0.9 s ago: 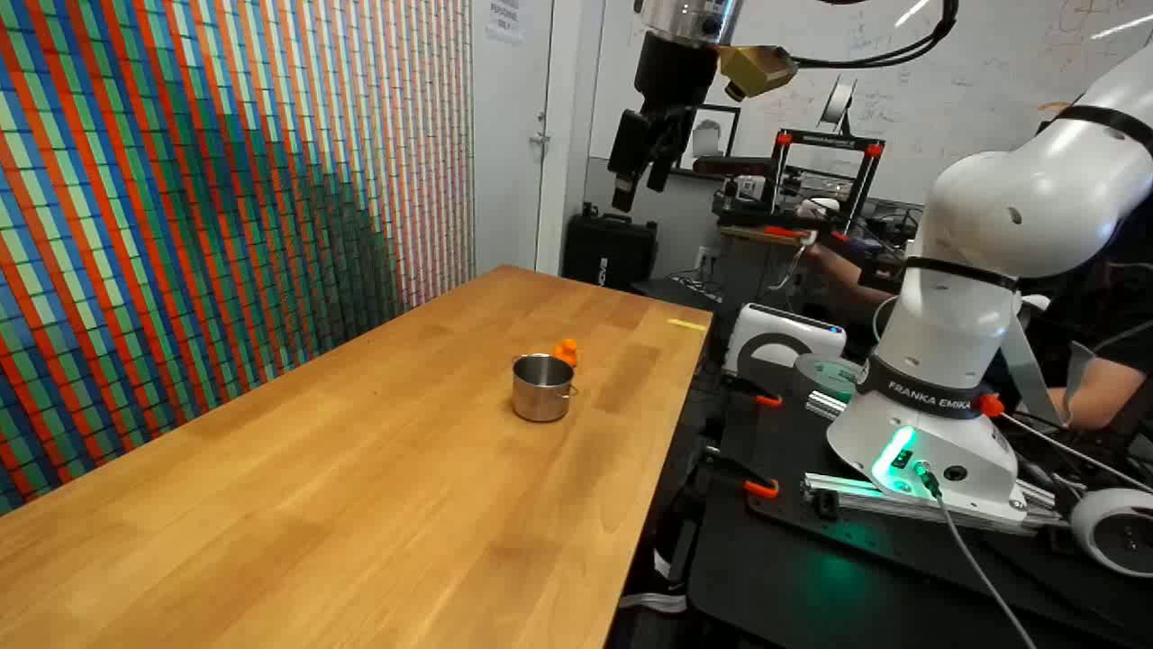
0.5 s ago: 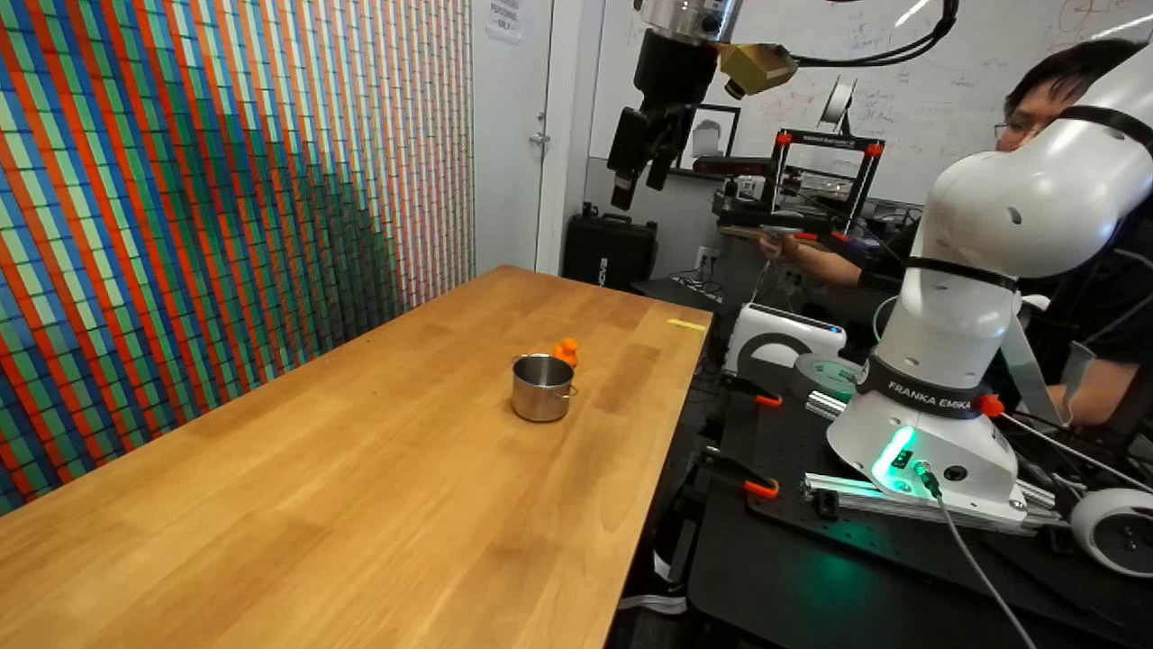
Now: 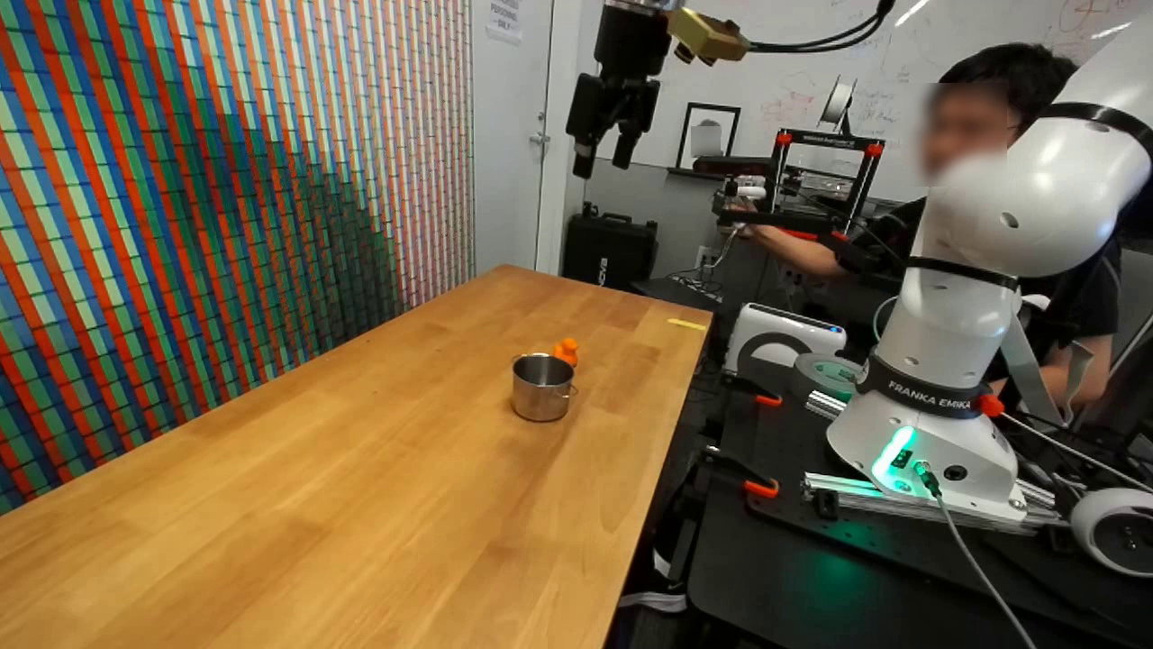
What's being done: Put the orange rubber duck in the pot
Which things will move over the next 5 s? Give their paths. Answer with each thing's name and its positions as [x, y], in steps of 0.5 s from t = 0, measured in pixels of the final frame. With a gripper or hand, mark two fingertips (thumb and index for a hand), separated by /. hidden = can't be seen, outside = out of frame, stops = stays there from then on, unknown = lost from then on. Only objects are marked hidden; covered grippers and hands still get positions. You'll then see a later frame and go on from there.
orange rubber duck: [564, 355] [564, 355] [564, 355] [564, 355] [564, 355] [564, 355] [565, 355] [551, 323] [539, 312] [542, 363] [545, 394]
human hand on the left: [742, 207]/[726, 215] [731, 257]/[716, 266] [721, 298]/[707, 304] [710, 320]/[700, 327] [706, 328]/[695, 337] [706, 328]/[695, 337] [712, 310]/[700, 317] [721, 265]/[705, 274] [716, 263]/[701, 273] [723, 240]/[707, 250] [740, 205]/[723, 213]
gripper: [618, 166]/[582, 175] [598, 188]/[563, 192] [603, 253]/[574, 266] [598, 293]/[573, 311] [587, 333]/[561, 351] [575, 347]/[549, 364] [569, 354]/[555, 361] [559, 332]/[542, 336] [539, 308]/[520, 310] [546, 315]/[513, 318] [549, 246]/[500, 247]

